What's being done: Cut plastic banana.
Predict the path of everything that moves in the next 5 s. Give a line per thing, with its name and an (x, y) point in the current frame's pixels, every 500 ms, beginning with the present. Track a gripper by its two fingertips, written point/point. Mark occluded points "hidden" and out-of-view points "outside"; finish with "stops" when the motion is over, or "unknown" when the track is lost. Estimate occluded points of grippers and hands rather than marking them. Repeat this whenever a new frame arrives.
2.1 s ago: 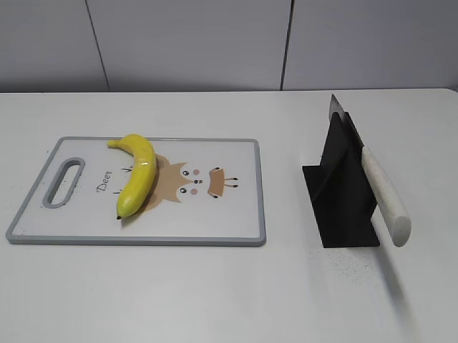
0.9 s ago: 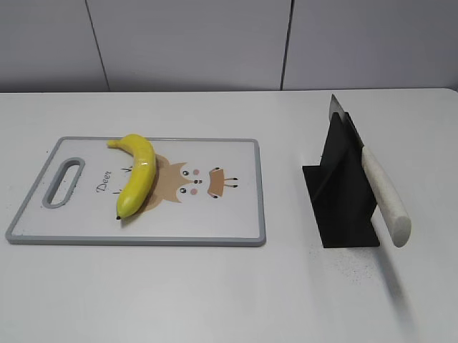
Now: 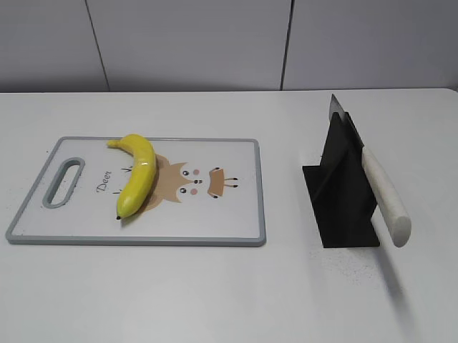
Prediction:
knife with white handle: (370, 171) (370, 171) (370, 171) (370, 171) (370, 171) (370, 171) (370, 171) (370, 171) (370, 169) (371, 165) (382, 143)
robot's right gripper: outside outside outside (452, 149)/outside (375, 156)/(423, 157) (360, 206)/(400, 205) (371, 212)/(411, 209) (361, 207)/(391, 207) (371, 207)/(388, 207) (374, 199)/(392, 199) (391, 179)/(409, 178)

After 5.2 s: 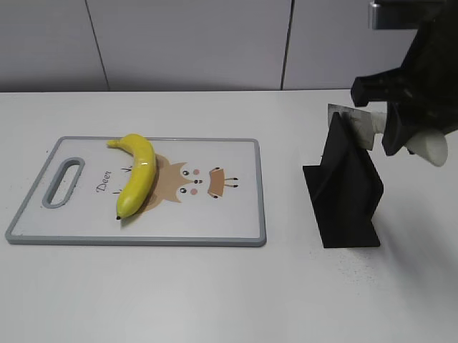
knife with white handle: (387, 132) (389, 96) (398, 77) hidden hidden hidden hidden (165, 34) (151, 34) (134, 35) (132, 45)
robot's left gripper: outside outside outside outside outside outside outside outside outside (53, 14)/(56, 52) (68, 39)/(69, 63)
robot's right gripper: (391, 145)/(409, 145) (392, 101)/(411, 100) (400, 81)/(418, 80) outside outside outside outside (258, 32)/(259, 20) (227, 53)/(227, 42) (210, 41)/(209, 29) (209, 51)/(208, 40)

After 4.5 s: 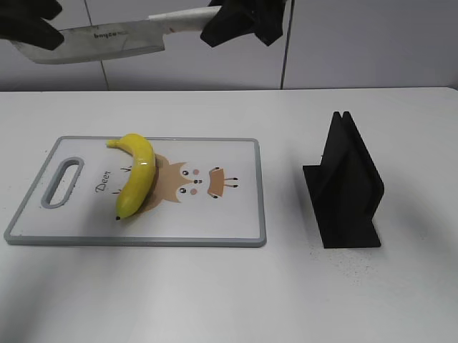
knife with white handle: (135, 34) (132, 45) (131, 44) (142, 63) (152, 105) (166, 130) (177, 143) (181, 147) stops
robot's left gripper: (52, 11)/(54, 49) (68, 38)/(69, 64) (67, 50)/(68, 54) (79, 67)/(79, 67) (93, 110)/(93, 110) (115, 131)/(115, 131) (127, 148)/(127, 149) (133, 152)/(133, 152) (135, 156)/(135, 156) stops
robot's right gripper: (210, 40)/(209, 29) (209, 51)/(208, 41) (206, 50)/(206, 40) (210, 58)/(210, 47) (218, 113)/(218, 105) (229, 135)/(229, 128) (235, 149)/(235, 141) (238, 159)/(238, 152) stops

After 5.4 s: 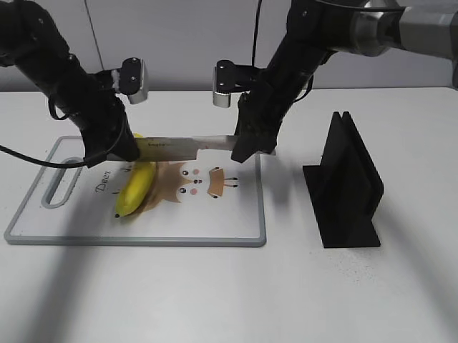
knife with white handle: (181, 147) (179, 143) (177, 125) (182, 81) (204, 38) (233, 3) (303, 29) (335, 66) (368, 104) (410, 100) (420, 91)
robot's left gripper: (136, 154)/(136, 157) (134, 128)/(132, 144) (120, 69)/(121, 96) (81, 13)/(98, 38) outside outside outside outside outside stops
robot's right gripper: (238, 159)/(237, 151) (233, 150)/(233, 142) (234, 128)/(233, 120) (234, 81)/(235, 73) (246, 32)/(252, 26) outside (325, 44)/(338, 42) (344, 96)/(358, 94) (382, 139)/(397, 137) (446, 140)/outside (454, 134)/outside

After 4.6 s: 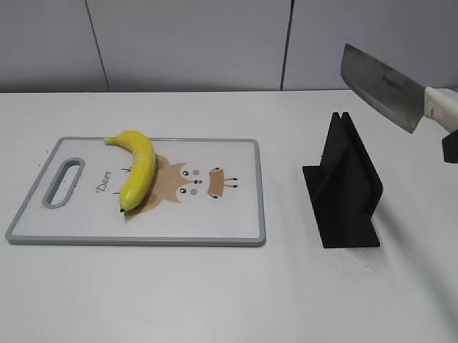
knife with white handle: (419, 102) (420, 89) (409, 115) (398, 141) (389, 161) (381, 174) (376, 182) stops
robot's right gripper: (457, 146)/outside (453, 134)/outside (424, 155)/(442, 156) (405, 165)/(422, 165) (388, 190)/(404, 191) (386, 192)/(403, 193) (367, 191)/(419, 195) (379, 150)/(430, 139) (453, 231)/outside outside outside

